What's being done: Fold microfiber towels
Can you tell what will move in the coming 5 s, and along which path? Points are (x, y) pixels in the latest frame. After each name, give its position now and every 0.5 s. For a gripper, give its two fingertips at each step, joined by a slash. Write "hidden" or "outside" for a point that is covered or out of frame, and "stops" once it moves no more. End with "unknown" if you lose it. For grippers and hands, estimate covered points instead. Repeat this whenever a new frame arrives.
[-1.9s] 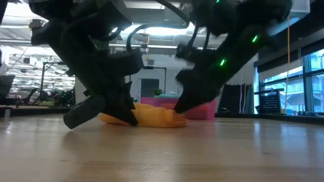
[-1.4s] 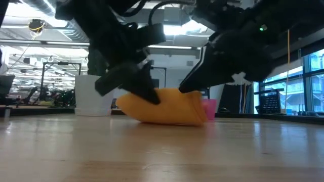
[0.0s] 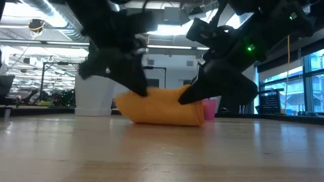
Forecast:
orange microfiber towel: (161, 106) (163, 107) (164, 108) (165, 107) (169, 93) (176, 75) (177, 71) (178, 85) (178, 92) stops
robot's left gripper: (148, 93)/(146, 96) (131, 95)/(126, 103) (129, 106)/(123, 119) (132, 109)/(131, 111) (135, 90)/(135, 90) (154, 63)/(154, 63) (159, 61)/(159, 61) (161, 87)/(161, 87) (161, 97)/(160, 98) (155, 86)/(154, 91) (163, 76)/(164, 79)
robot's right gripper: (181, 101)/(181, 100) (181, 102)/(181, 101) (181, 102)/(182, 101) (182, 103)/(182, 102) (185, 75)/(185, 75) (192, 55)/(192, 54) (189, 63)/(189, 62) (189, 87)/(190, 87) (190, 94)/(190, 93) (196, 96)/(196, 93) (189, 74)/(191, 73)

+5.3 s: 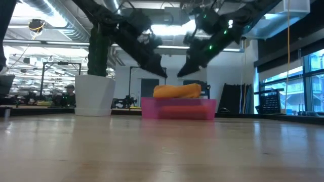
robot's left gripper: (165, 76)/(167, 77) (161, 99)/(164, 101) (164, 86)/(167, 87) (167, 49)/(170, 49) (168, 20)/(170, 18) (128, 22)/(125, 18) (58, 60)/(43, 54) outside outside outside outside
robot's right gripper: (178, 76)/(179, 76) (179, 102)/(180, 102) (181, 91)/(182, 91) (185, 81)/(186, 81) (191, 102)/(192, 101) (199, 61)/(200, 62) (205, 33)/(204, 36) (208, 29)/(207, 31) stops

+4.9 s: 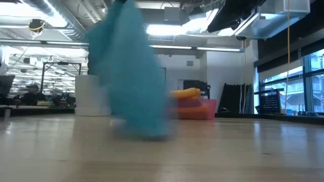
blue microfiber towel: (130, 75) (120, 83) (102, 101) (159, 82) (164, 84) (170, 78) (171, 79) (172, 78) (179, 82) stops
robot's left gripper: (125, 3)/(125, 3) (118, 25)/(118, 25) (119, 58)/(119, 58) (157, 23)/(157, 23) (160, 27)/(160, 27) (173, 11)/(173, 11) (175, 7)/(175, 7) (159, 26)/(160, 26) (138, 27)/(138, 25) (137, 42)/(138, 36) (157, 33)/(159, 26)
robot's right gripper: (209, 29)/(208, 31) (215, 31)/(214, 33) (210, 32)/(209, 34) (180, 45)/(180, 45) (150, 56)/(158, 56) (154, 46)/(169, 44) (166, 48)/(171, 46) (178, 20)/(178, 20) (179, 6)/(180, 6) (178, 10)/(179, 10) (177, 12)/(178, 12)

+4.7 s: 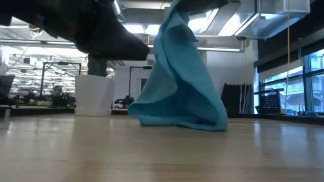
blue microfiber towel: (179, 82) (179, 82) (179, 83) (179, 84) (179, 88) (181, 95) (182, 100) (178, 94) (173, 83) (168, 72) (178, 60)
robot's left gripper: (146, 56)/(148, 51) (155, 40)/(157, 32) (153, 62)/(162, 48) (155, 78)/(165, 70) (149, 88)/(150, 87) (148, 88)/(148, 88) (148, 89)/(148, 89) (148, 89)/(148, 89) (133, 59)/(133, 59) (107, 42)/(107, 42) (114, 10)/(114, 10)
robot's right gripper: (178, 10)/(178, 10) (178, 12)/(178, 12) (178, 12)/(178, 12) (177, 14)/(178, 13) (180, 20)/(180, 19) (190, 54)/(191, 54) (205, 95)/(206, 96) (206, 110)/(206, 109) (215, 78)/(215, 78) (232, 38)/(232, 38) (230, 2)/(229, 2)

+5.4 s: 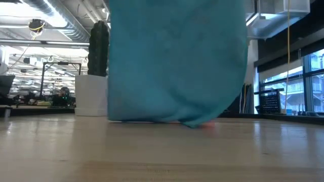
blue microfiber towel: (175, 50) (178, 29) (223, 104) (238, 114) (223, 116) (226, 104) (228, 99) (228, 99) (229, 98) (228, 97) (216, 89)
robot's left gripper: outside outside outside (137, 24)/(136, 23) (175, 40)/(171, 33) (186, 46)/(181, 39) (190, 59)/(186, 55) (194, 73)/(193, 71) (194, 78)/(193, 76) (194, 78)/(194, 77) (160, 54)/(160, 54)
robot's right gripper: outside outside outside (275, 29)/(274, 30) (253, 25)/(252, 25) outside outside outside outside outside outside

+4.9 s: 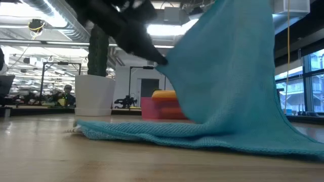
blue microfiber towel: (223, 91) (190, 79) (171, 73) (242, 95) (257, 99) (258, 99) (259, 99) (254, 97) (227, 84) (200, 71) (183, 63)
robot's left gripper: (167, 65)/(167, 65) (137, 3)/(137, 3) (126, 0)/(126, 0) (117, 17)/(116, 17) (174, 70)/(173, 69) (213, 105)/(218, 106) (214, 115)/(219, 118) (212, 104)/(212, 104) (161, 51)/(161, 51) outside outside
robot's right gripper: outside outside (246, 11)/(246, 11) (249, 17)/(249, 17) (249, 18)/(249, 18) (250, 18)/(250, 18) (252, 16)/(252, 16) (254, 16)/(254, 16) (268, 11)/(268, 11) (267, 16)/(267, 17) outside

